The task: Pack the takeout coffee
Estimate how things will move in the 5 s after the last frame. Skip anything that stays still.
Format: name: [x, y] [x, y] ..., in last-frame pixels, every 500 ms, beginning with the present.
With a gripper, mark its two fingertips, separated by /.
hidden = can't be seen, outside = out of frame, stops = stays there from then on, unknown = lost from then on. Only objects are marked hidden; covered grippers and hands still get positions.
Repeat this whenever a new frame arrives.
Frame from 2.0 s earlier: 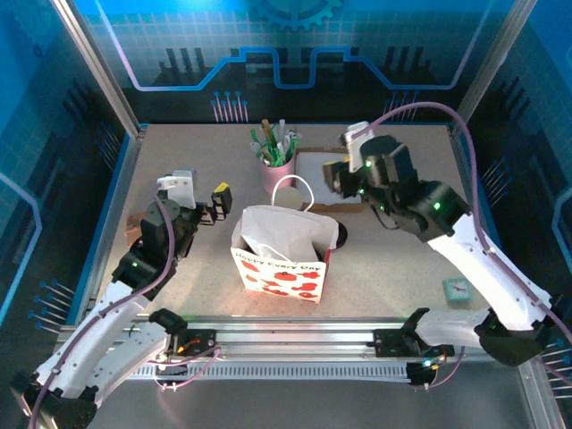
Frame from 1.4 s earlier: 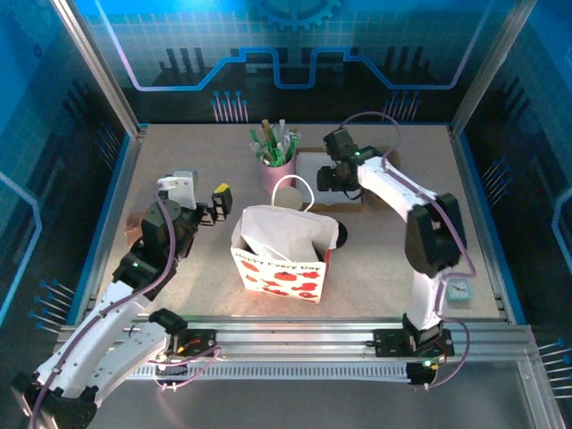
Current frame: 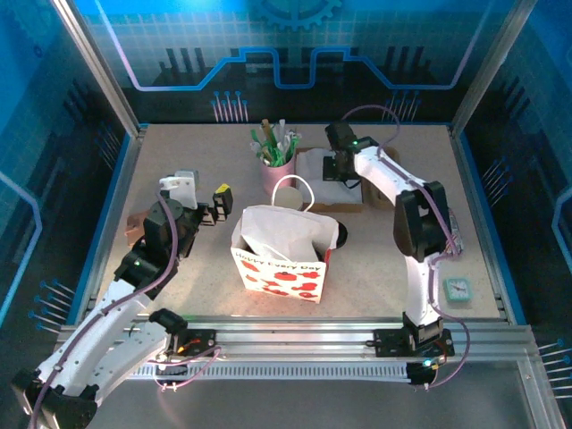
white paper napkin: [328, 176] [337, 159] [344, 154] [341, 182] [340, 182] [341, 181] [341, 180] [341, 180] [342, 180] [321, 205] [294, 218]
robot's right gripper: [335, 176]/[335, 176] [347, 156]/[348, 156] [351, 151]/[352, 151] [342, 177]/[355, 179] [363, 179]/[379, 182] [363, 178]/[374, 181] [366, 175]/[367, 175] [375, 142]/[376, 142] [352, 161]/[352, 160] [322, 188]/[322, 188] [285, 207]/[285, 206]

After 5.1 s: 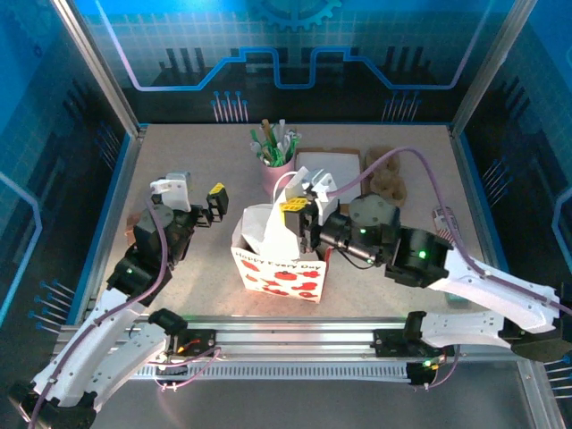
white paper napkin: [289, 220] [287, 226] [286, 233] [286, 236] [288, 239] stops
robot's left gripper: [181, 182]/[218, 185] [181, 182]/[218, 185] [181, 182]/[218, 185] [181, 182]/[218, 185] [181, 182]/[218, 185] [182, 183]/[219, 185] [181, 186]/[218, 184] [165, 195]/[199, 185] [166, 203]/[197, 193] [164, 203]/[195, 193] [173, 201]/[204, 195]
robot's right gripper: [282, 207]/[283, 206] [278, 217]/[278, 216] [277, 237]/[277, 236] [283, 223]/[289, 220] [273, 229]/[274, 229] [268, 215]/[273, 210] [321, 164]/[359, 142] [375, 171]/[412, 170] [386, 190]/[419, 192] [388, 186]/[421, 188] [383, 200]/[415, 201]

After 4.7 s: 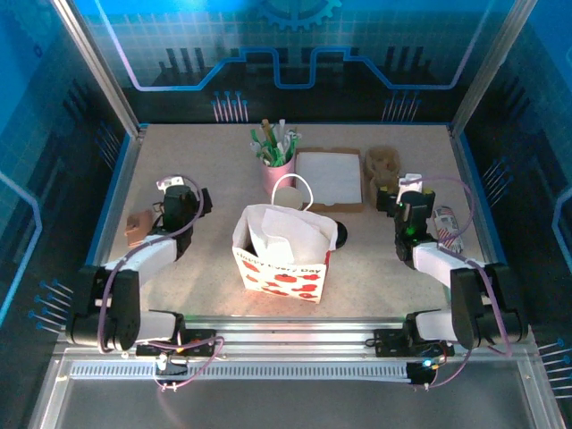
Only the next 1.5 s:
robot's left gripper: [168, 201]/[199, 192] [177, 197]/[208, 193] [184, 200]/[214, 198] [184, 197]/[214, 195]
robot's right gripper: [388, 188]/[421, 191] [380, 198]/[411, 199] [375, 198]/[406, 197] [375, 198]/[406, 196]

